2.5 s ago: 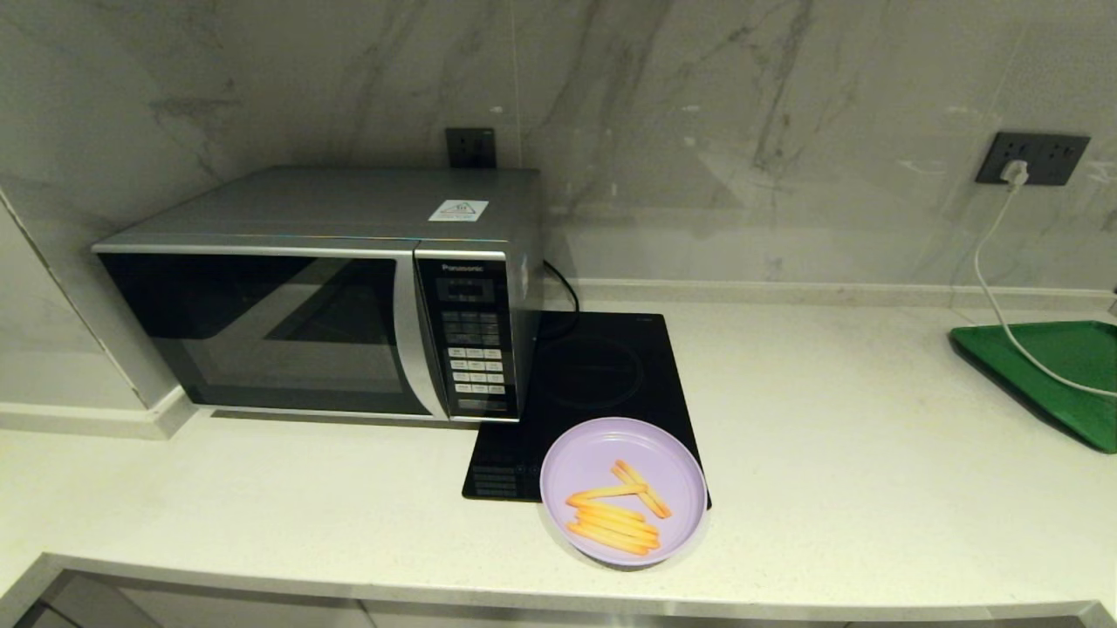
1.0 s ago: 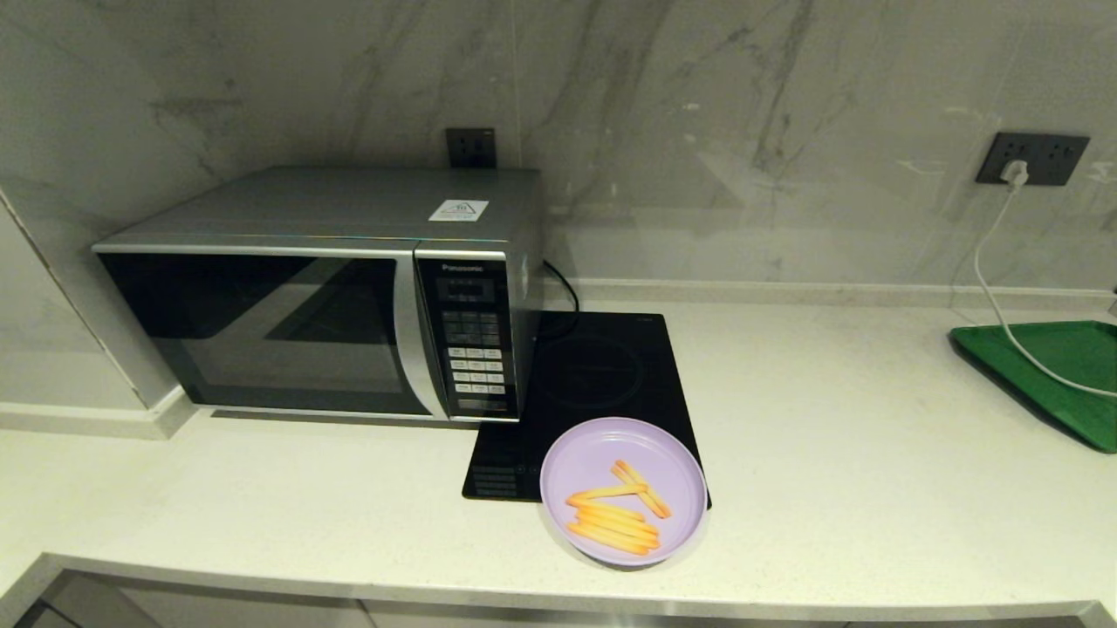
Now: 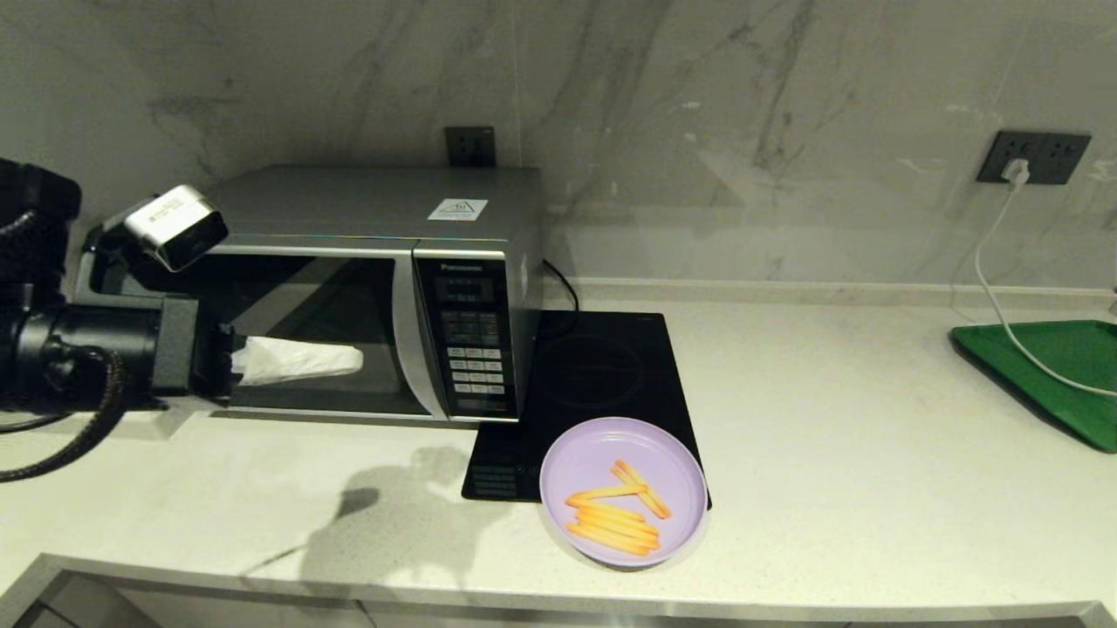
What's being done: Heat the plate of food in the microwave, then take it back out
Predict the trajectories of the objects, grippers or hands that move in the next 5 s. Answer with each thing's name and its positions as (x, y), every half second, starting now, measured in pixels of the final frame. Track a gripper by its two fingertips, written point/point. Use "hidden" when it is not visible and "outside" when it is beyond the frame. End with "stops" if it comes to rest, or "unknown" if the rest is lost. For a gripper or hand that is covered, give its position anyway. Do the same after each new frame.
robot's left gripper: (365, 366)/(365, 365) (352, 394)/(360, 389) (364, 375)/(372, 382) (389, 376)/(398, 397) (402, 371)/(411, 393) (407, 367)/(414, 389) (410, 368)/(414, 389) (413, 381)/(412, 401) (422, 390)/(421, 410) (424, 389)/(424, 408) (423, 384)/(415, 402)

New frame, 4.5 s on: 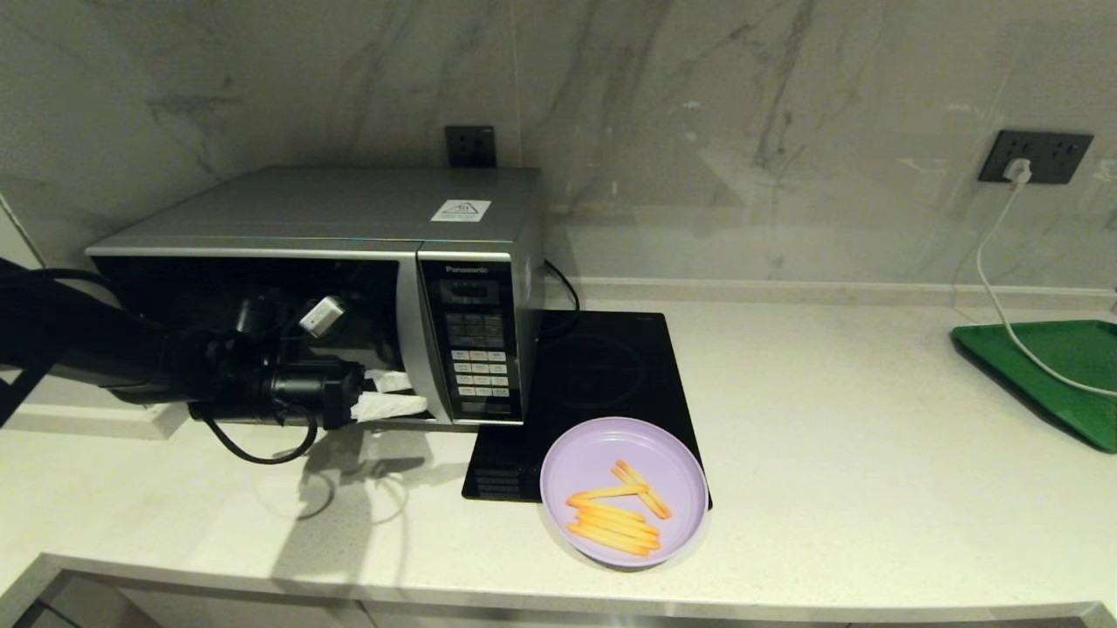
silver-framed microwave door: (284, 333) (281, 344) (266, 357) (268, 357) (272, 356) (272, 356) (272, 356) (272, 356) (272, 356) (272, 356) (257, 366)
robot's left gripper: (424, 389)/(424, 409) (424, 382)/(417, 401) (371, 478)/(366, 495) (308, 460)/(323, 486) (224, 453)/(256, 479) (211, 414)/(233, 424) (213, 230)/(215, 231) (239, 208)/(241, 209) (315, 218)/(317, 218) (354, 262)/(356, 263) (348, 287)/(350, 287)

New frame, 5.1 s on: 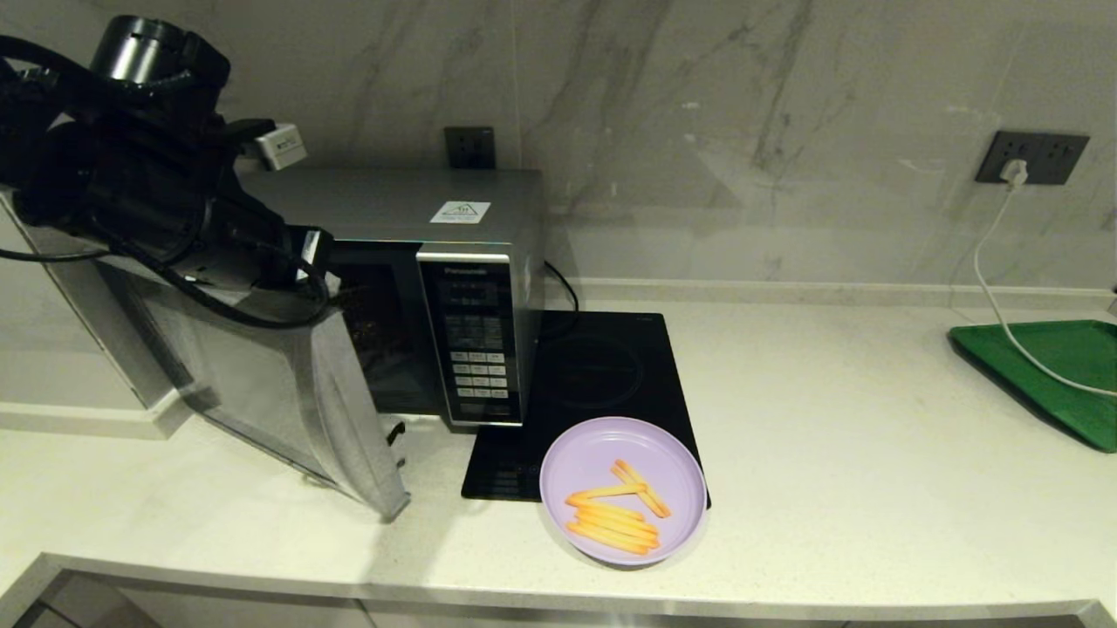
silver-framed microwave door: (251, 370) (198, 402) (103, 437) (68, 429) (63, 427) (78, 434) (68, 431) stops
robot's left gripper: (341, 291)/(343, 291) (257, 311)/(259, 311) (116, 361)/(119, 361) (66, 357)/(70, 357) outside outside outside (87, 386)/(90, 386) (328, 443)/(331, 442) (432, 490)/(435, 490) (485, 502)/(496, 501)

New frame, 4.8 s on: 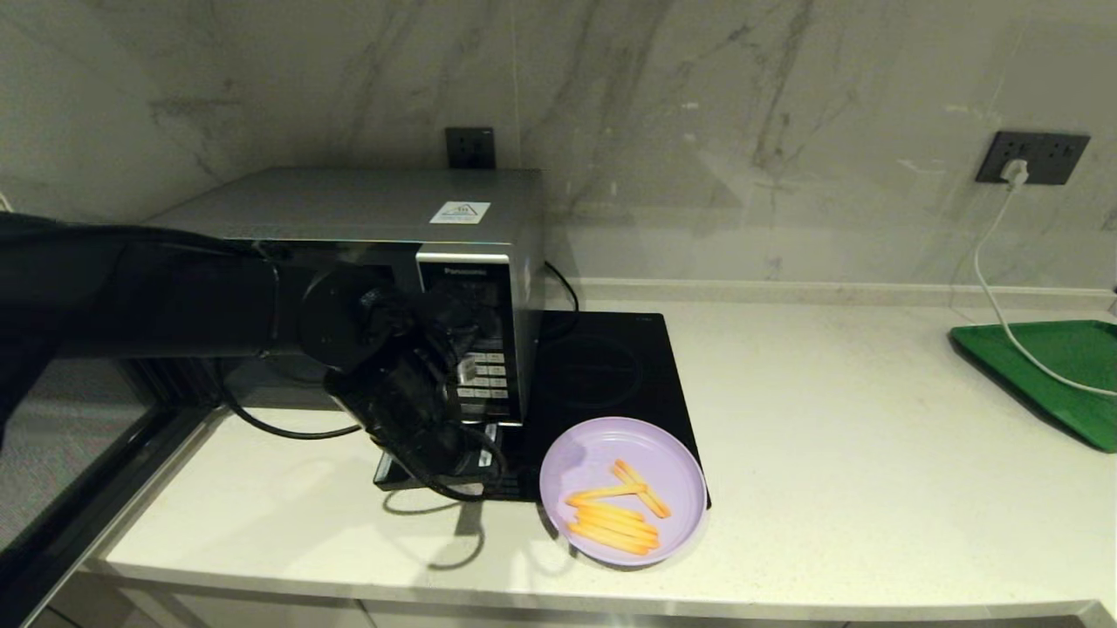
robot's left gripper: (474, 498)/(477, 498) (489, 483)/(533, 480) (487, 492)/(557, 492) (486, 500)/(565, 500) (478, 504)/(559, 503) (493, 502)/(575, 501) (498, 499)/(580, 499) (502, 475)/(584, 471) (493, 473)/(572, 467) (484, 488)/(564, 482) (492, 508)/(577, 504)

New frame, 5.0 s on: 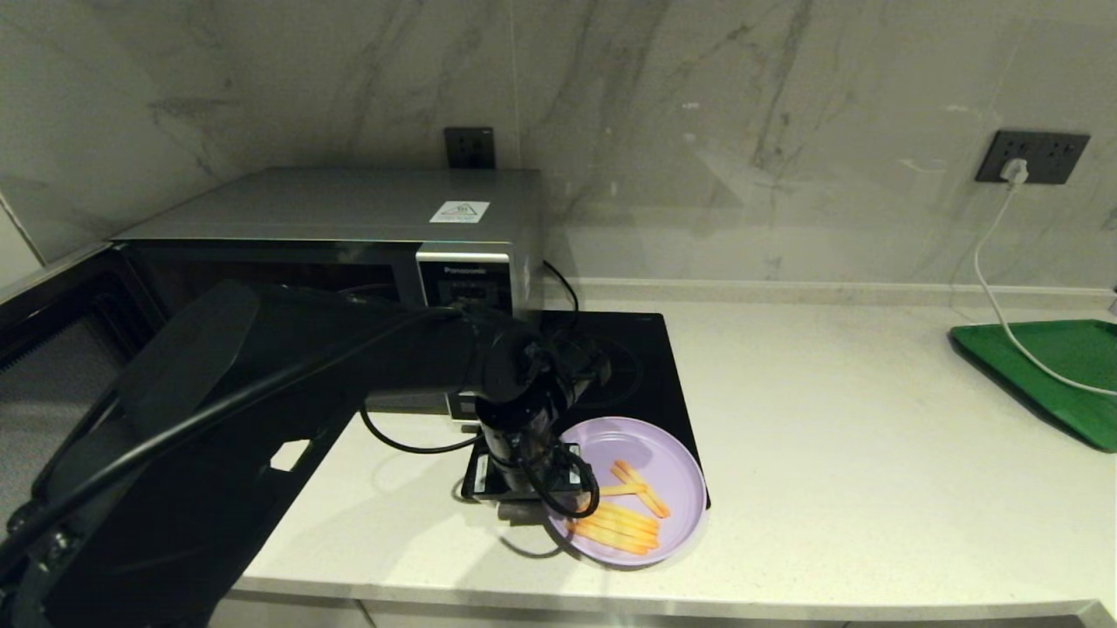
purple plate of fries: (623, 490) (623, 490) (623, 490) (616, 502) (618, 516) (634, 528) (646, 514) (647, 495) (611, 476) (530, 485) (451, 474)
robot's left gripper: (492, 508)/(577, 504) (485, 507)/(568, 502) (483, 515)/(566, 511) (510, 515)/(544, 513) (531, 512)/(536, 512) (549, 522)/(552, 522) (565, 509)/(569, 508) (566, 493)/(570, 492) (529, 496)/(532, 494) (436, 499)/(439, 497) (359, 532)/(363, 528)

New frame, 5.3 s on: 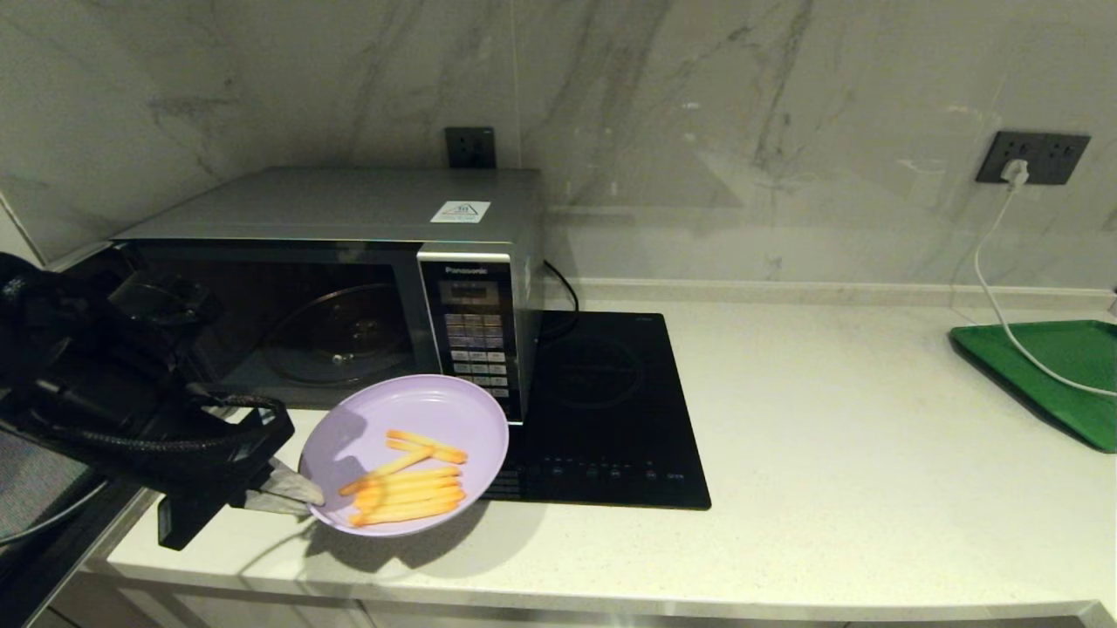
purple plate of fries: (403, 455) (323, 454) (292, 398) (301, 370) (321, 363) (335, 351) (338, 334) stops
robot's left gripper: (318, 503)/(321, 500) (241, 506)/(244, 503) (228, 443)/(231, 440) (257, 419)/(259, 417) (289, 418)/(290, 416) (310, 397)/(311, 395) (318, 373)/(318, 370) (321, 373)/(321, 371) (318, 380)/(320, 368) (310, 364)/(316, 314) (293, 415)/(314, 344)

